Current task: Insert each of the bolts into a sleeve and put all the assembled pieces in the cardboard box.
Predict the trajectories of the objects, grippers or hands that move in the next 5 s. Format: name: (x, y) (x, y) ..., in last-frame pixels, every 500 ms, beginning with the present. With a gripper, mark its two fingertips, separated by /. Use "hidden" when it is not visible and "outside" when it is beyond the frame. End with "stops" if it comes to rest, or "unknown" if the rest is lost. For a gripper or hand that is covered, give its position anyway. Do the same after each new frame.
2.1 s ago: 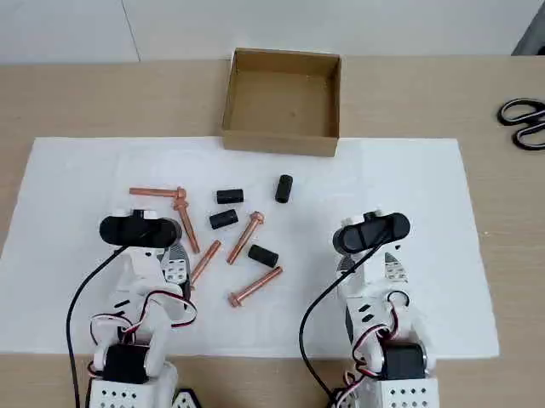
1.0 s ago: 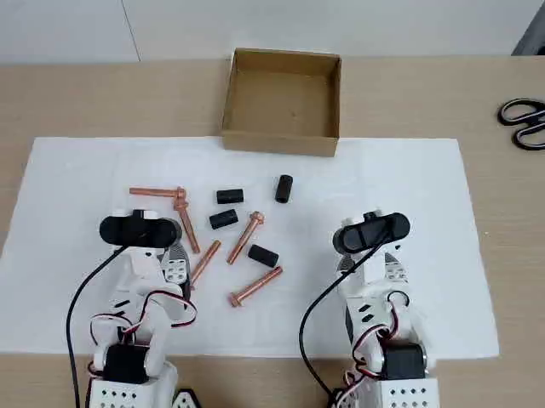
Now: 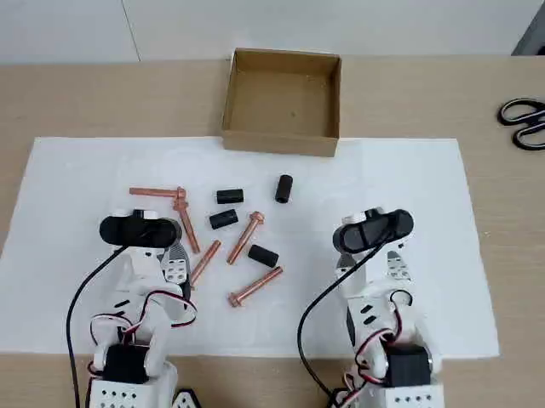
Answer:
black sleeve: (284, 189) (284, 189) (284, 189) (284, 189) (284, 189) (284, 189) (284, 189) (283, 195) (284, 196) (287, 176) hidden
left gripper: (165, 223)/(170, 223) (165, 223)/(170, 223) (165, 223)/(170, 223) (176, 222)/(181, 223) (131, 218)/(136, 218) (121, 202)/(153, 202) (124, 195)/(156, 191) (126, 195)/(158, 190) (131, 195)/(164, 191) (142, 193)/(173, 198) (132, 191)/(154, 216)
right gripper: (344, 231)/(376, 225) (345, 238)/(376, 227) (351, 233)/(383, 221) (308, 196)/(340, 188) (280, 184)/(309, 179) (272, 185)/(301, 184) (272, 189)/(298, 188) (273, 195)/(294, 193) (275, 196)/(292, 193) (287, 180)/(305, 178) (332, 204)/(351, 204)

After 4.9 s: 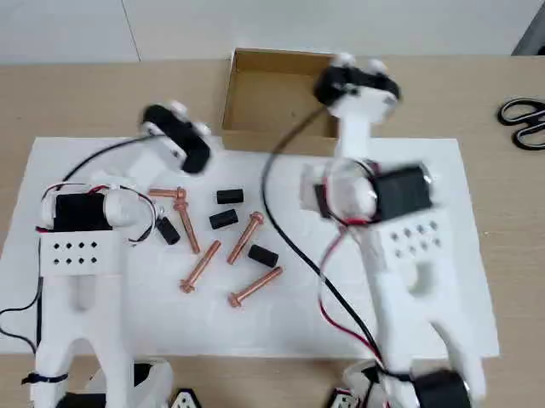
black sleeve: hidden hidden (374, 226) (363, 227) (363, 228) (361, 230) (360, 231) (360, 230) (364, 230) (369, 230) (370, 229)
copper bolt: (158, 192) (158, 192) (158, 192) (159, 189) (159, 183) (159, 177) (158, 175) (159, 182) (160, 191) (160, 196) (145, 178)
left gripper: (132, 191)/(154, 216) (133, 190)/(151, 217) (142, 184)/(154, 213) (155, 175)/(160, 205) (157, 174)/(161, 204) (158, 172)/(162, 203) (158, 170)/(163, 201) (160, 177)/(164, 196) (163, 185)/(166, 196) (165, 191)/(167, 201) (152, 171)/(155, 182)
right gripper: (326, 201)/(345, 201) (355, 217)/(374, 218) (365, 227)/(384, 227) (354, 228)/(373, 227) (353, 229)/(372, 229) (352, 231)/(371, 230) (351, 233)/(370, 231) (351, 232)/(370, 230) (354, 232)/(373, 230) (360, 231)/(379, 230) (361, 231)/(379, 229)

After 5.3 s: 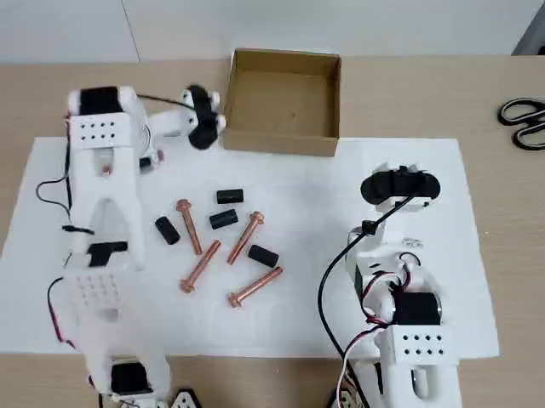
black sleeve: (370, 229) (315, 219) (309, 181) (323, 164) (306, 193) (300, 200) (285, 208) hidden hidden (278, 211) (280, 210)
copper bolt: (134, 163) (160, 137) (176, 142) (220, 140) (236, 121) (246, 159) (267, 169) (277, 183) (271, 188) (266, 194) (271, 202)
left gripper: (141, 155)/(146, 167) (164, 126)/(175, 135) (166, 132)/(183, 133) (207, 130)/(227, 129) (219, 110)/(242, 107) (226, 145)/(252, 144) (246, 155)/(273, 156) (261, 165)/(285, 170) (253, 172)/(277, 174) (245, 179)/(269, 179) (242, 187)/(271, 190)
right gripper: (360, 231)/(379, 229) (305, 223)/(324, 216) (298, 181)/(318, 174) (311, 162)/(333, 154) (295, 190)/(316, 181) (289, 198)/(310, 188) (275, 205)/(293, 197) (269, 207)/(288, 199) stops

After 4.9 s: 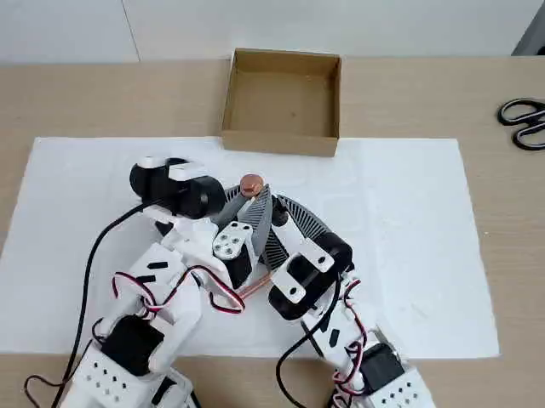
black sleeve: (277, 212) (291, 204) (331, 195) hidden hidden hidden hidden hidden hidden hidden (340, 92)
copper bolt: (266, 201) (290, 204) (331, 195) (367, 174) hidden hidden hidden hidden hidden hidden (339, 99)
cardboard box: (282, 103) (282, 103) (282, 103) (282, 103) (282, 103) (282, 103) (283, 103) (289, 102) (293, 101) stops
left gripper: (243, 186)/(267, 185) (237, 193)/(288, 209) (167, 156)/(182, 156) (137, 175)/(144, 175) (133, 177)/(139, 177) (128, 179)/(134, 179) (124, 180)/(130, 180) (124, 180)/(130, 180) (124, 180)/(130, 180) (126, 183)/(132, 183) (132, 194)/(138, 194)
right gripper: (267, 207)/(284, 197) (279, 201)/(300, 190) (318, 190)/(341, 180) (355, 173)/(376, 168) (343, 146)/(362, 141) (331, 119)/(348, 114) (322, 98)/(338, 93) (320, 98)/(343, 93) (313, 100)/(344, 94) (276, 112)/(315, 101) (221, 135)/(259, 120)

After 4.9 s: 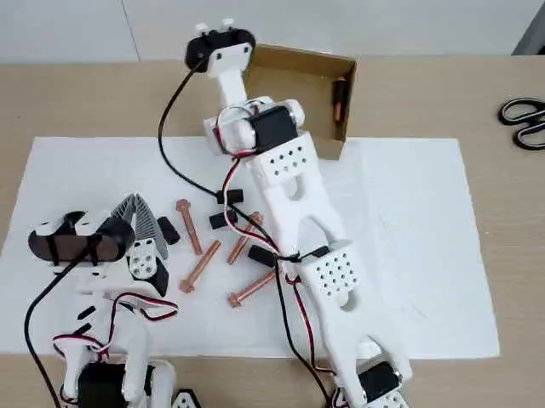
left gripper: (132, 194)/(138, 194) (132, 194)/(138, 194) (132, 194)/(138, 194) (132, 194)/(138, 194) (132, 194)/(138, 194) (132, 194)/(138, 194) (134, 201)/(140, 201) (119, 217)/(125, 217) (97, 222)/(102, 222) (90, 223)/(96, 222) (88, 222)/(94, 222)
right gripper: (224, 133)/(262, 119) (217, 126)/(260, 108) (230, 90)/(285, 69) (255, 50)/(323, 26) (216, 53)/(287, 34) (198, 78)/(265, 55) (213, 181)/(255, 159) (222, 192)/(256, 178) (224, 199)/(257, 184) (226, 209)/(251, 186) (223, 223)/(242, 196)

